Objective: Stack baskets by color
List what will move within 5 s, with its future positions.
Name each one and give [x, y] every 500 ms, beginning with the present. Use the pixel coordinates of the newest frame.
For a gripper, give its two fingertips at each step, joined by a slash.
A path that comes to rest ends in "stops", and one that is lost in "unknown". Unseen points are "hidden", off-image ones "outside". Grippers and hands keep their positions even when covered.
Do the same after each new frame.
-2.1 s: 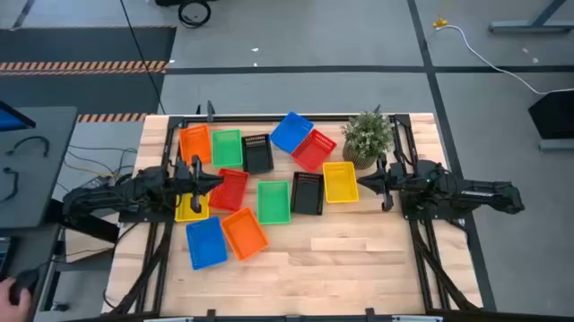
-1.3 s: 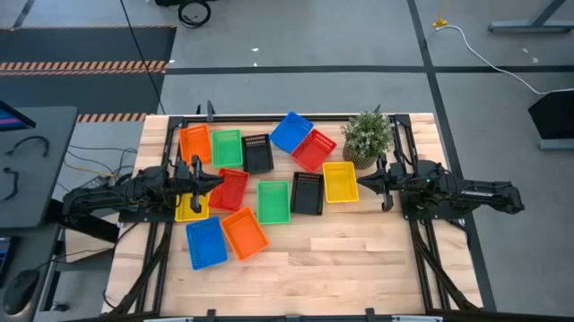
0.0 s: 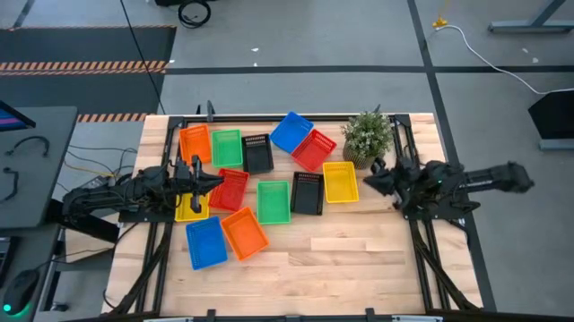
yellow plastic basket: [340, 182] [340, 182] [340, 182] [340, 182] [353, 198] [378, 210] [387, 211] [388, 208] stops
robot's right gripper: [361, 182]/[361, 181] [340, 203]/[340, 203] [338, 206]/[338, 198] [339, 205]/[339, 199] [349, 225]/[349, 225] [378, 236]/[378, 235] [386, 235]/[387, 229] [382, 244]/[383, 235] [383, 229]/[386, 222] [390, 232]/[392, 226] [319, 224]/[322, 214]

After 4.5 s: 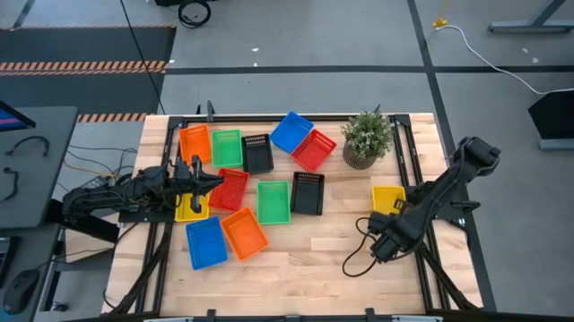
black plastic basket: [308, 193] [307, 196] [307, 199] [323, 212] [362, 240] [402, 267] stops
red plastic basket: [314, 150] [314, 150] [314, 150] [314, 150] [314, 150] [314, 150] [314, 150] [314, 150] [314, 150] [314, 150] [313, 166]
robot's right gripper: [390, 232]/[392, 226] [319, 224]/[322, 214] [302, 221]/[303, 210] [318, 253]/[318, 253] [382, 305]/[382, 304] [402, 296]/[402, 290] [404, 300]/[407, 293] [321, 238]/[324, 231] [304, 177]/[308, 172] [299, 165]/[306, 156] [303, 169]/[304, 167]

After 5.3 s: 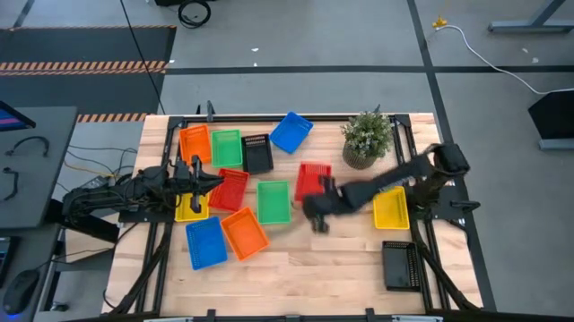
red plastic basket: [313, 182] [328, 191] [342, 199] [357, 207] stops
blue plastic basket: [291, 132] [291, 132] [291, 132] [291, 132] [291, 132] [291, 132] [291, 132] [291, 132] [289, 134] [285, 137] [297, 161]
robot's right gripper: [312, 205]/[312, 205] [351, 231]/[351, 231] [362, 232]/[362, 228] [358, 235]/[359, 227] [332, 213]/[335, 207] [285, 177]/[288, 171] [279, 150]/[284, 141] [281, 146]/[287, 138] [283, 150]/[287, 144] [285, 156]/[285, 156] [303, 183]/[303, 183]

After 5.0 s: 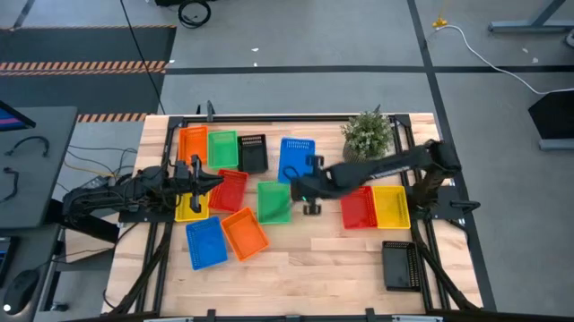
blue plastic basket: [297, 161] [320, 207] [320, 209] stops
robot's right gripper: [303, 183]/[303, 183] [330, 229]/[330, 228] [332, 236]/[332, 235] [329, 232]/[329, 229] [318, 235]/[318, 229] [294, 220]/[295, 215] [302, 213]/[303, 210] [303, 211]/[304, 208] [293, 219]/[294, 215] [273, 236]/[273, 230] [276, 231]/[275, 219]

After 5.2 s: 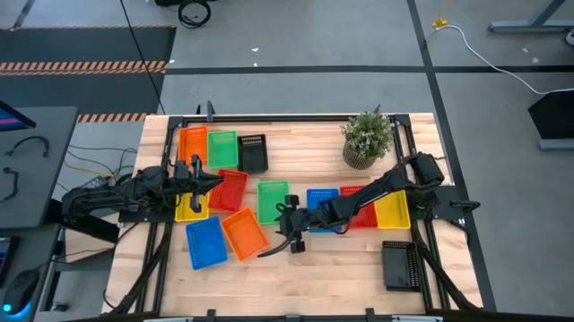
green plastic basket: [274, 202] [274, 202] [277, 207] [291, 216] stops
orange plastic basket: [244, 233] [244, 233] [244, 233] [244, 233] [244, 233] [244, 233] [244, 233] [245, 234] [247, 234] [249, 235] [254, 227]
robot's right gripper: [276, 232]/[275, 222] [276, 224]/[276, 219] [281, 228]/[281, 227] [293, 235]/[293, 234] [296, 235]/[297, 231] [295, 238]/[295, 228] [270, 262]/[268, 251] [252, 273]/[247, 260] [255, 260]/[252, 254] [254, 264]/[254, 263] [254, 248]/[254, 247]

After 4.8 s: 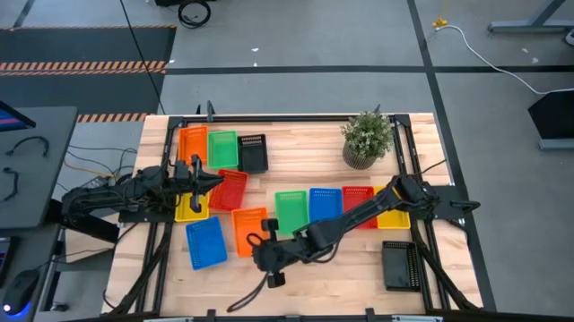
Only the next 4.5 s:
orange plastic basket: [251, 232] [257, 220] [262, 213] stops
robot's left gripper: [224, 178]/[224, 180] [224, 178]/[224, 180] [224, 178]/[224, 180] [224, 178]/[224, 180] [224, 178]/[224, 180] [224, 178]/[224, 180] [224, 178]/[224, 180] [224, 177]/[224, 179] [218, 183]/[218, 184] [230, 215]/[230, 216]
robot's right gripper: [252, 254]/[252, 253] [254, 240]/[254, 239] [260, 235]/[260, 234] [261, 240]/[261, 234] [256, 237]/[257, 228] [261, 247]/[261, 238] [301, 252]/[302, 243] [337, 250]/[337, 241] [332, 247]/[333, 239] [332, 248]/[333, 240]

